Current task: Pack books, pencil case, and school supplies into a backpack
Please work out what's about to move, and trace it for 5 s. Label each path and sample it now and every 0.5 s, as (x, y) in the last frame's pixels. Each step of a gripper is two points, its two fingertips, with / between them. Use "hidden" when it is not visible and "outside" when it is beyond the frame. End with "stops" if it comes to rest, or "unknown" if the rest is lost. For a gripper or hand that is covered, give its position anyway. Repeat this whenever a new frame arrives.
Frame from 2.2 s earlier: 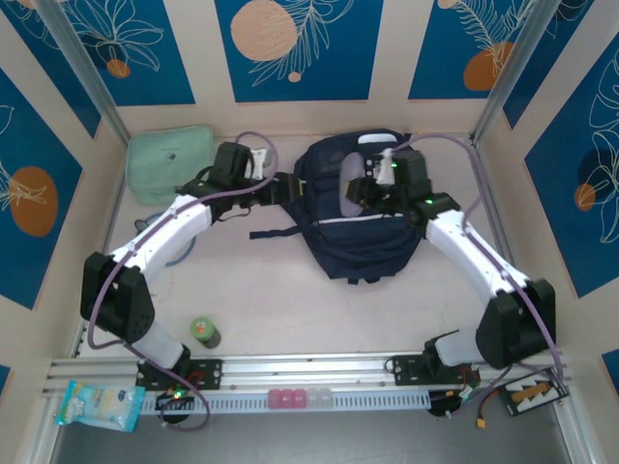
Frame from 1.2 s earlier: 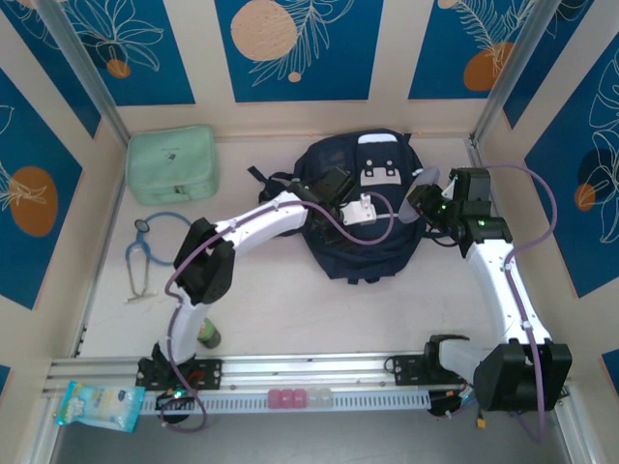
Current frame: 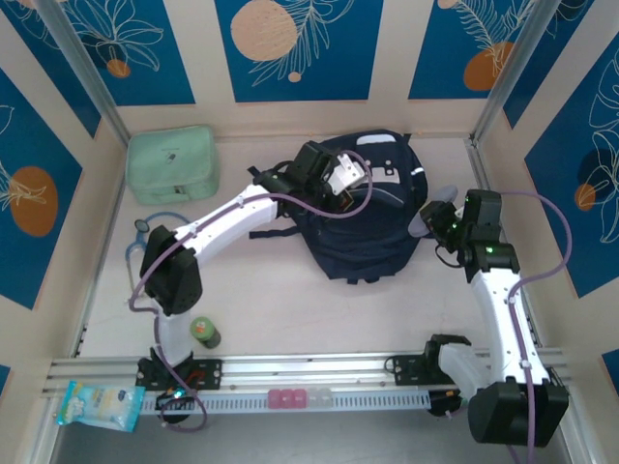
navy backpack: (357, 203) (357, 203) (358, 202) (359, 202) (359, 202) (358, 201) (357, 200) (356, 199) (356, 199) (357, 199) (347, 196)
lavender glasses case: (432, 212) (393, 229) (386, 218) (374, 205) (372, 205) (370, 204) hidden hidden hidden hidden hidden
left gripper: (350, 206)/(346, 210) (354, 190)/(350, 194) (357, 187)/(353, 190) (357, 181)/(353, 185) (357, 180)/(353, 184) (359, 188)/(350, 190) (364, 207)/(341, 206) (346, 203)/(332, 204) (328, 192)/(327, 197) (330, 195)/(329, 200) (326, 200)/(325, 205)
right gripper: (425, 205)/(427, 220) (385, 221)/(394, 238) (379, 210)/(387, 228) (370, 190)/(381, 219) (377, 197)/(384, 217) (377, 208)/(380, 215) (388, 211)/(391, 217) (389, 212)/(391, 218) (386, 215)/(389, 219) (389, 219)/(391, 223) (387, 200)/(389, 204)

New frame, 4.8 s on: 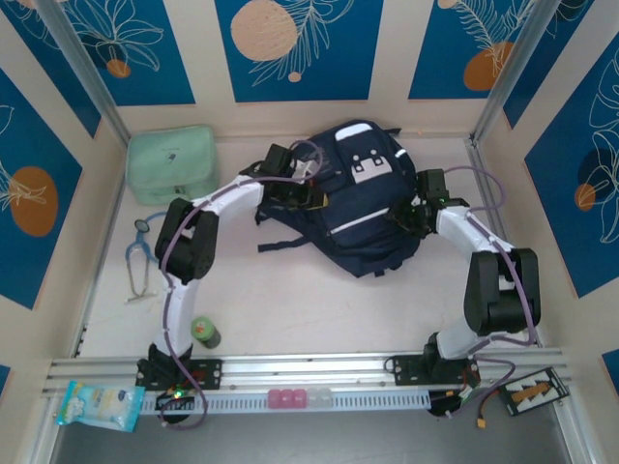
navy backpack: (352, 197) (339, 193) (340, 192) (341, 191) (341, 191) (341, 191) (341, 191) (343, 191) (343, 191) (336, 192) (326, 194)
left gripper: (328, 200)/(327, 205) (323, 200)/(322, 204) (325, 196)/(324, 200) (327, 192)/(326, 196) (327, 192)/(326, 196) (327, 192)/(326, 196) (327, 192)/(326, 196) (330, 194)/(329, 198) (328, 194)/(327, 198) (318, 198)/(314, 204) (301, 203)/(293, 213)
right gripper: (389, 212)/(391, 216) (385, 182)/(386, 187) (348, 211)/(350, 217) (321, 234)/(324, 240) (325, 233)/(329, 239) (324, 234)/(328, 238) (323, 233)/(327, 238) (339, 241)/(343, 246) (351, 234)/(354, 241) (343, 232)/(346, 240) (322, 233)/(326, 241)

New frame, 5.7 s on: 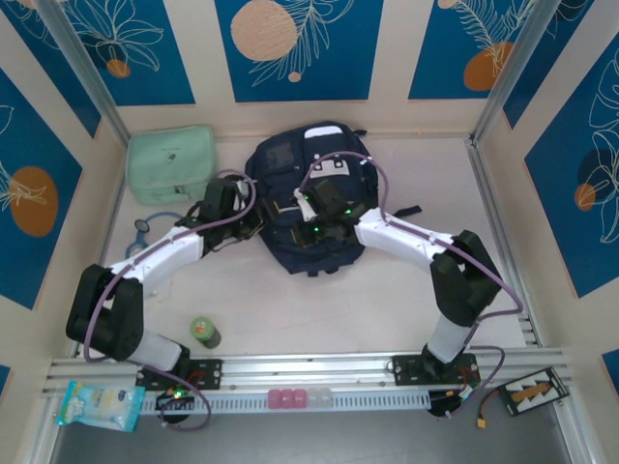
navy backpack: (312, 196) (312, 196) (312, 196) (312, 197) (315, 198) (316, 198) (315, 197) (316, 197) (319, 196) (322, 193) (325, 191)
left gripper: (278, 211)/(263, 226) (278, 214)/(268, 225) (278, 217)/(273, 223) (275, 213)/(273, 218) (269, 201)/(267, 205) (267, 197)/(265, 201) (271, 205)/(269, 209) (274, 209)/(273, 213) (277, 208)/(276, 212) (280, 205)/(279, 209) (279, 194)/(280, 199)
right gripper: (293, 235)/(297, 243) (308, 235)/(311, 242) (324, 235)/(326, 242) (323, 236)/(325, 243) (297, 238)/(299, 245) (282, 240)/(284, 246) (281, 240)/(283, 246) (296, 241)/(298, 248) (317, 236)/(319, 243) (336, 227)/(337, 234) (346, 215)/(347, 220)

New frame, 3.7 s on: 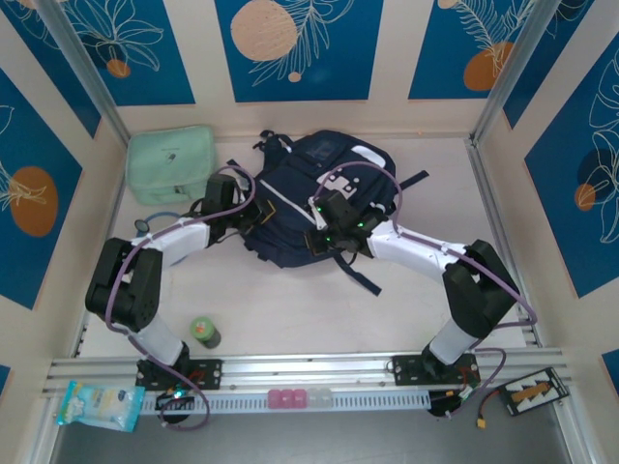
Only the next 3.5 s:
left gripper: (276, 210)/(274, 214) (278, 207)/(277, 211) (281, 203)/(281, 208) (253, 189)/(230, 198) (211, 195)/(156, 207) (214, 220)/(162, 222) (223, 225)/(171, 222) (225, 222)/(173, 218)
right gripper: (307, 242)/(309, 248) (325, 233)/(326, 239) (343, 224)/(344, 230) (367, 191)/(385, 189) (407, 175)/(454, 176) (413, 211)/(465, 228) (398, 214)/(448, 224) (395, 212)/(446, 221)

